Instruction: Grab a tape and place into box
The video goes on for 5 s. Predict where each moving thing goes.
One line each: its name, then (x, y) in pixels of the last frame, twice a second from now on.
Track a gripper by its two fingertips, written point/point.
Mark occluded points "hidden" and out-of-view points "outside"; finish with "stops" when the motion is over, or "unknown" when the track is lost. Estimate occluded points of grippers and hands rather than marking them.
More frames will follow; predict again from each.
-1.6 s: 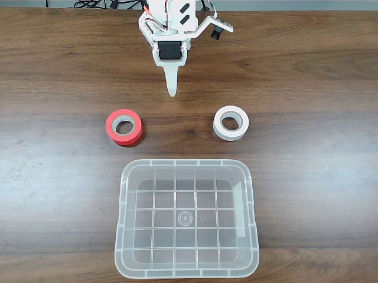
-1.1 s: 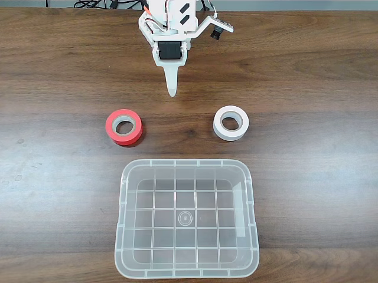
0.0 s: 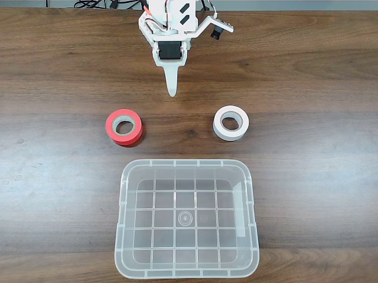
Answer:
white tape roll: (231, 123) (231, 123) (231, 123) (231, 123) (231, 123) (231, 123) (231, 123) (231, 123) (231, 122) (230, 119) (217, 140)
gripper: (172, 97)/(172, 97) (173, 105)/(173, 105) (197, 100)/(197, 100) (198, 93)/(198, 93) (206, 102)/(206, 102) (221, 111)/(221, 111) (218, 110)/(229, 118) (219, 116)/(223, 119) (218, 116)/(221, 118) (220, 109)/(223, 111) (203, 125)/(207, 128)

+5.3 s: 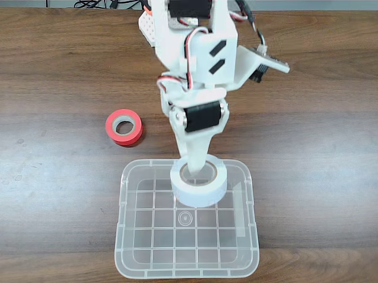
white tape roll: (198, 180) (191, 212) (189, 214) stops
gripper: (189, 166)/(192, 170) (185, 195)/(187, 199) (185, 195)/(190, 206) (184, 187)/(189, 197) (199, 120)/(199, 120) (198, 38)/(198, 38) (188, 73)/(188, 74) (179, 91)/(179, 91) (179, 93)/(179, 93) stops

